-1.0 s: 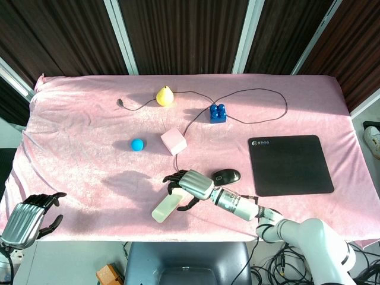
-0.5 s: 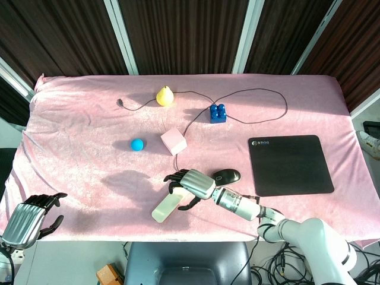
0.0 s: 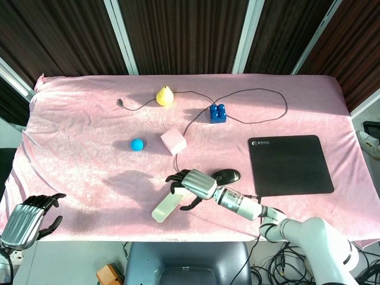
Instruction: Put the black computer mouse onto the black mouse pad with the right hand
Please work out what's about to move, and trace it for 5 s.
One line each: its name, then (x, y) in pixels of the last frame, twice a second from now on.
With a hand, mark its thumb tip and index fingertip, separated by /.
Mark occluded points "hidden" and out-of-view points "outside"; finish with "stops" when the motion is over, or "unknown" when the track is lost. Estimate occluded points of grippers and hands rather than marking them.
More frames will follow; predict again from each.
black computer mouse: (226, 177) hidden (226, 177) (227, 177) (227, 176) (228, 176) (236, 169) (273, 165) (295, 169) stops
right robot hand: (180, 208)/(173, 193) (201, 197)/(195, 180) (216, 188)/(209, 169) (223, 186)/(215, 164) (226, 185)/(218, 164) (226, 186)/(223, 169) (233, 178)/(232, 160) (278, 177)/(273, 154) (295, 181)/(294, 159) (293, 183)/(288, 152) (283, 183)/(283, 148)

